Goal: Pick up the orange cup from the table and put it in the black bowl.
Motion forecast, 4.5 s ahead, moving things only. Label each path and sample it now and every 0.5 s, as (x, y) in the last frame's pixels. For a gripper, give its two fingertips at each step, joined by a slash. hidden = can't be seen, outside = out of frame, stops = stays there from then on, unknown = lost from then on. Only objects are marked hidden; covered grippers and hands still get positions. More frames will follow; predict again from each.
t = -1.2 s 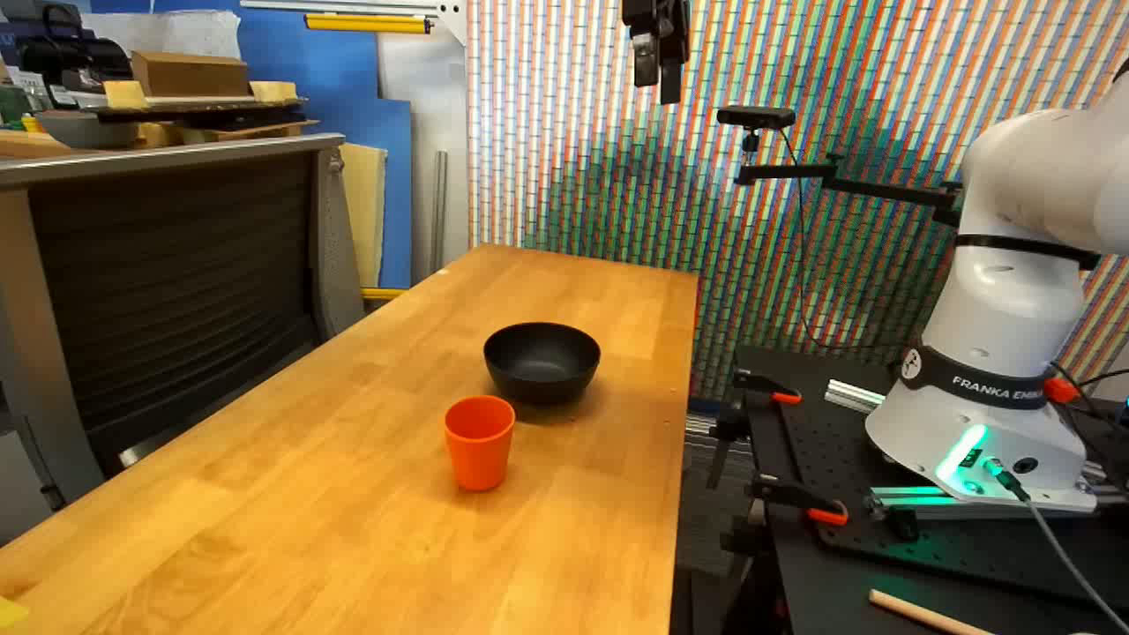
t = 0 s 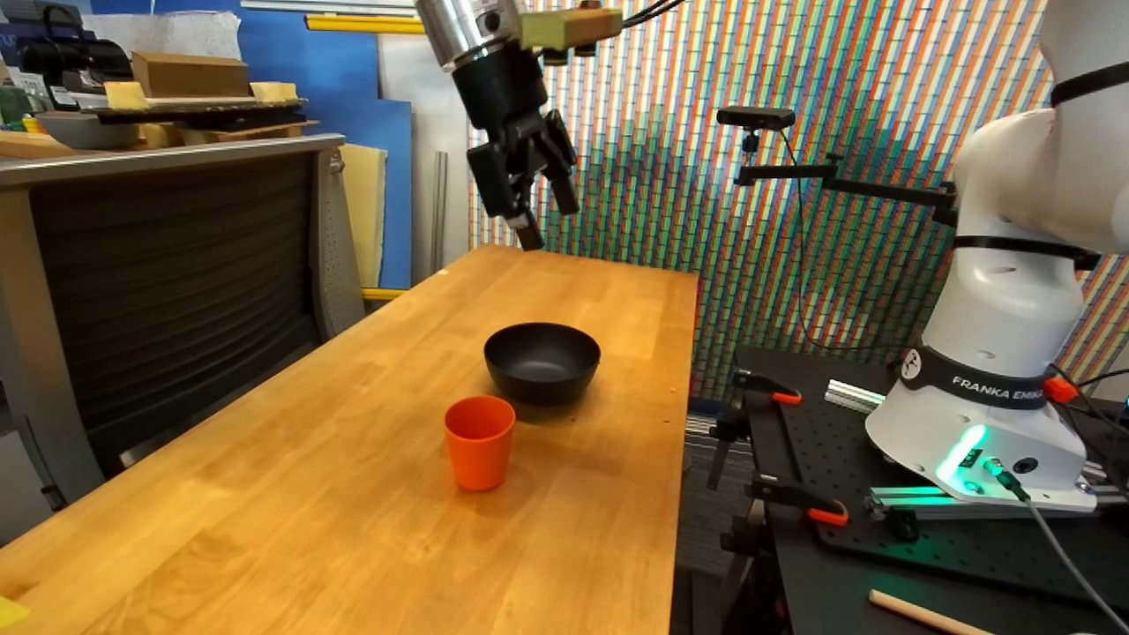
orange cup: (478, 443) (478, 443) (478, 443) (479, 443) (484, 437) (474, 381) (464, 325) (472, 306) (499, 330) (527, 355)
robot gripper: (533, 247)/(570, 212) (503, 321)/(541, 275) (479, 389)/(518, 333) (491, 417)/(525, 363) (505, 419)/(526, 392) (495, 361)/(511, 342) (485, 303)/(496, 293) (492, 284)/(500, 279) (518, 309)/(526, 305) (543, 335)/(551, 332)

